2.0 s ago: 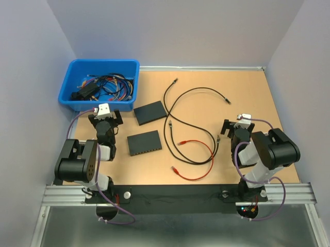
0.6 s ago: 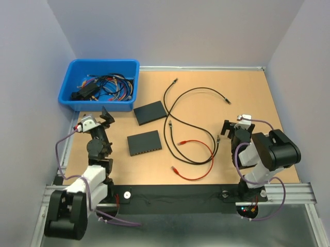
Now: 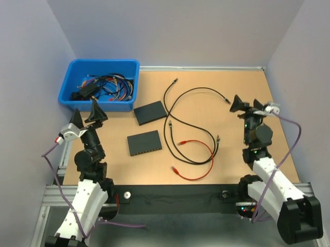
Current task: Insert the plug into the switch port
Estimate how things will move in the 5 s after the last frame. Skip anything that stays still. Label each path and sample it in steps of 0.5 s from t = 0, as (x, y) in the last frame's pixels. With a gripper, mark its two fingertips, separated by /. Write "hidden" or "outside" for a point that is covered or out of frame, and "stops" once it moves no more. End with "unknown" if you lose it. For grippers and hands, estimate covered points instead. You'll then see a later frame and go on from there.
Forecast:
red ethernet cable: (195, 161) (195, 161) (195, 161) (195, 161) (195, 161) (195, 161) (195, 161) (195, 162) (192, 160) (189, 153) (187, 153)
robot's left gripper: (77, 107)/(94, 100) (84, 94)/(100, 91) (128, 107)/(140, 109) (155, 129)/(169, 133) (157, 152)/(170, 155) (153, 159)/(165, 159) (154, 160)/(167, 160) (154, 160)/(166, 160) (154, 143)/(166, 144) (161, 121)/(171, 126) (164, 126)/(168, 137)
robot's right gripper: (235, 95)/(252, 98) (204, 99)/(207, 102) (200, 126)/(209, 127) (186, 145)/(201, 141) (188, 168)/(202, 164) (180, 173)/(189, 170) (172, 172)/(179, 169) (174, 172)/(176, 171) (171, 159)/(172, 158) (171, 150)/(172, 149) (174, 148)/(174, 147)

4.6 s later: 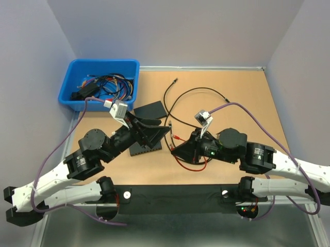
red ethernet cable: (189, 153) (186, 153) (184, 153) (180, 151) (175, 145) (176, 139) (177, 134) (176, 134) (175, 133) (173, 132) (173, 132)
robot's left gripper: (162, 121)/(170, 127) (165, 127)/(168, 138) (168, 130)/(170, 142) (157, 130)/(159, 144) (154, 122)/(159, 134) (163, 125)/(168, 136) (164, 127)/(168, 135) (167, 131)/(167, 131) (165, 131)/(165, 131) (156, 128)/(156, 128) (158, 128)/(158, 128)
robot's right gripper: (171, 150)/(172, 149) (173, 150)/(173, 149) (169, 153)/(169, 151) (167, 153)/(167, 151) (160, 148)/(160, 146) (162, 145)/(162, 143) (163, 138)/(164, 137) (163, 138)/(164, 136) (165, 142)/(171, 127) (172, 143)/(179, 127) (154, 148)/(159, 132)

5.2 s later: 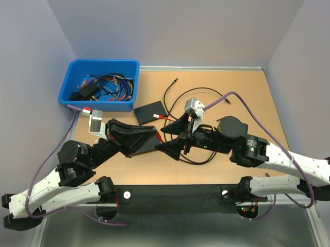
red ethernet cable: (173, 133) (175, 135) (178, 135) (178, 137) (176, 144) (180, 145) (180, 143) (180, 138) (180, 136) (181, 133) (184, 134)
robot's left gripper: (158, 128)/(158, 128) (157, 128)/(157, 128) (140, 118)/(145, 132) (134, 116)/(140, 129) (145, 118)/(156, 125) (150, 124)/(157, 130) (160, 128)/(164, 131) (163, 128)/(163, 128) (162, 124)/(163, 125) stops
robot's right gripper: (154, 146)/(159, 131) (153, 138)/(153, 138) (157, 139)/(157, 139) (160, 142)/(160, 142) (152, 145)/(152, 145) (158, 146)/(158, 146) (156, 143)/(156, 143) (154, 145)/(160, 136) (160, 136)/(166, 128) (157, 131)/(161, 127) (157, 129)/(158, 128)

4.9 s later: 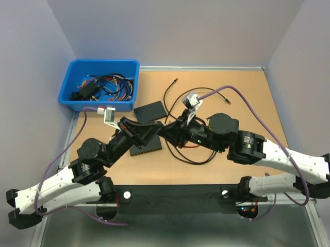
red ethernet cable: (181, 133) (196, 136) (196, 141) (190, 142) (188, 139) (187, 138) (189, 137) (197, 138) (204, 144) (204, 148) (197, 145)
black network switch with ports: (144, 143) (144, 143) (144, 143) (144, 143) (144, 143) (144, 143) (146, 143) (153, 143) (157, 143) stops
black ethernet cable: (188, 126) (188, 126) (188, 126) (189, 125) (190, 123) (190, 123) (191, 122) (192, 120) stops
black ethernet cable: (194, 126) (194, 126) (194, 126) (194, 126) (194, 126) (194, 126) (196, 125) (198, 123) stops
robot's left gripper: (163, 122)/(164, 123) (162, 125)/(166, 126) (149, 129)/(160, 127) (141, 144)/(151, 139) (130, 152)/(139, 143) (123, 153)/(131, 143) (129, 149)/(136, 142) (143, 156)/(150, 149) (150, 152)/(158, 147) (134, 132)/(146, 128) (146, 132)/(155, 131)
robot's right gripper: (157, 130)/(159, 128) (163, 132)/(164, 131) (179, 127)/(180, 126) (176, 137)/(177, 137) (165, 138)/(167, 138) (162, 139)/(163, 138) (164, 139)/(165, 139) (177, 133)/(178, 133) (186, 147)/(187, 147) (185, 153)/(186, 153) (176, 152)/(177, 152)

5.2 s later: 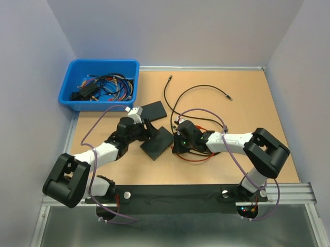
red ethernet cable: (194, 144) (191, 144) (189, 144) (190, 145) (189, 143) (188, 142) (187, 140) (187, 140) stops
robot's left gripper: (151, 132)/(159, 131) (156, 132)/(163, 131) (146, 127)/(154, 126) (146, 132)/(153, 131) (149, 134)/(155, 133) (149, 134)/(155, 133) (149, 134)/(156, 133) (150, 133)/(156, 133) (151, 132)/(157, 132) (152, 131)/(158, 131) (154, 129)/(160, 129)
robot's right gripper: (173, 152)/(174, 152) (169, 153)/(170, 152) (169, 155)/(170, 155) (170, 156)/(171, 155) (167, 154)/(168, 153) (168, 150)/(169, 150) (168, 150)/(169, 150) (169, 150)/(170, 149) (170, 148)/(171, 148) (169, 148)/(170, 147) (170, 145)/(171, 144)

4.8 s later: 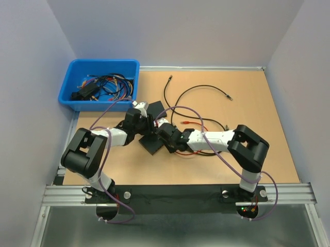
red ethernet cable: (187, 138) (188, 136) (188, 133) (189, 132) (190, 130) (190, 129) (191, 127) (191, 125) (194, 130) (198, 136) (199, 141)
black network switch with ports: (156, 138) (158, 136) (159, 134) (160, 132) (160, 131) (160, 130) (161, 127) (161, 125) (165, 132) (168, 139) (169, 141)
black ethernet cable: (193, 119) (193, 119) (193, 118) (194, 117) (194, 117) (194, 116) (195, 114) (195, 113) stops
black ethernet cable: (199, 121) (201, 120) (202, 119) (203, 118) (204, 117) (204, 117) (205, 116) stops
robot's left gripper: (153, 130)/(159, 129) (155, 128)/(161, 128) (156, 127)/(162, 127) (157, 125)/(163, 125) (158, 124)/(163, 124) (158, 123)/(163, 123) (158, 121)/(163, 121) (160, 118)/(165, 119) (163, 123)/(169, 124) (168, 134)/(173, 135) (169, 133)/(174, 134)
robot's right gripper: (170, 146)/(171, 145) (170, 144)/(171, 143) (171, 143)/(172, 142) (172, 141)/(172, 140) (172, 139)/(172, 139) (172, 139)/(172, 138) (172, 136)/(172, 135) (171, 133)/(172, 132) (175, 139)/(176, 138) (180, 150)/(180, 149) (179, 153)/(180, 152)

